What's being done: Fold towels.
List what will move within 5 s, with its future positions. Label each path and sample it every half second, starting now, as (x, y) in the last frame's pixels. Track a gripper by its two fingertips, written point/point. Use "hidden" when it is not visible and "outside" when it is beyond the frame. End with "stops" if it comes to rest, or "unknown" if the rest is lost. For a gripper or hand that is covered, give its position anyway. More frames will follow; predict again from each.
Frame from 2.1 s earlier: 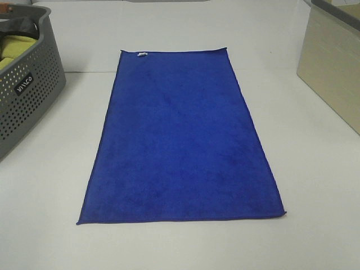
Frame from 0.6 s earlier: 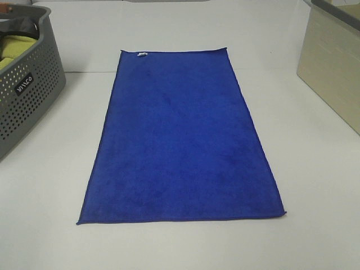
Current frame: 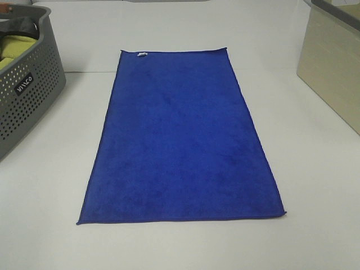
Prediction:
left gripper: outside outside outside outside outside outside (58, 183)/(32, 200) (83, 195)/(57, 210) (110, 195)/(86, 208) (116, 191)/(103, 200) (113, 198)/(110, 203)
right gripper: outside outside outside outside outside (357, 135)/(359, 147) (309, 167)/(350, 177) (277, 182)/(318, 191) (253, 183)/(285, 195) (248, 184)/(264, 193) (255, 190)/(259, 193)

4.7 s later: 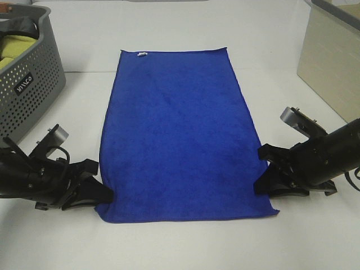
blue towel: (180, 141) (181, 142) (181, 149) (181, 157) (181, 147) (179, 118) (178, 97) (179, 90) (180, 97) (181, 102) (181, 102)
left gripper: (113, 196)/(110, 200) (113, 200)/(110, 204) (99, 211)/(96, 217) (89, 213)/(87, 219) (85, 171)/(83, 177) (96, 89)/(94, 94) (112, 44)/(110, 48) (121, 34)/(119, 39) (129, 53)/(115, 60) (135, 71)/(112, 79) (137, 84)/(114, 93)
right gripper: (254, 188)/(258, 192) (256, 191)/(259, 193) (269, 198)/(272, 202) (273, 202)/(276, 206) (272, 162)/(275, 167) (258, 87)/(260, 91) (242, 53)/(245, 56) (238, 54)/(242, 57) (238, 66)/(254, 71) (237, 78)/(263, 85) (233, 90)/(258, 95)

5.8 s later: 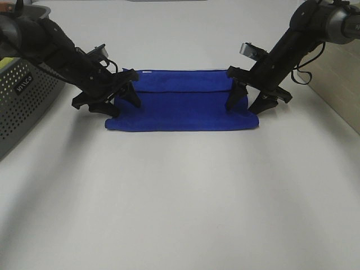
blue towel: (181, 102) (181, 110) (179, 123) (170, 145) (163, 124) (165, 112) (165, 111) (165, 111) (166, 112) (159, 112) (156, 108)
left gripper: (139, 105)/(118, 115) (127, 121)/(118, 125) (115, 136)/(111, 138) (100, 151)/(96, 154) (91, 118)/(88, 121) (103, 94)/(99, 96) (110, 91)/(106, 93) (116, 89)/(86, 98) (119, 101)/(88, 111) (106, 99)/(94, 104) (120, 84)/(117, 86)
right gripper: (227, 109)/(251, 112) (240, 122)/(248, 121) (244, 137)/(247, 137) (237, 164)/(241, 164) (228, 120)/(232, 120) (227, 102)/(231, 102) (226, 106)/(229, 106) (216, 102)/(246, 112) (218, 102)/(251, 110) stops

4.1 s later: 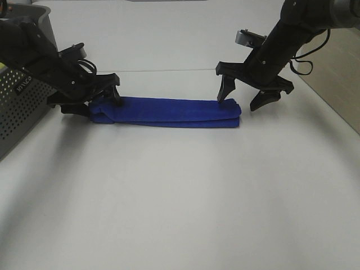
blue towel: (166, 112) (156, 111) (157, 107) (160, 104) (171, 107) (176, 108) (176, 110) (190, 111) (193, 112) stops
left gripper: (120, 103)/(89, 115) (101, 97)/(96, 101) (128, 79)/(125, 81) (162, 64)/(154, 68) (190, 59)/(164, 70) (155, 20)/(126, 30) (146, 12)/(116, 23) (145, 14)/(115, 23) outside outside outside
right gripper: (219, 102)/(251, 110) (219, 102)/(252, 110) (220, 105)/(253, 112) (220, 106)/(254, 113) (212, 92)/(243, 103) (175, 56)/(198, 79) (165, 69)/(183, 94) (187, 84)/(207, 106) (210, 71)/(235, 90) (233, 51)/(263, 68) (255, 31)/(292, 46)

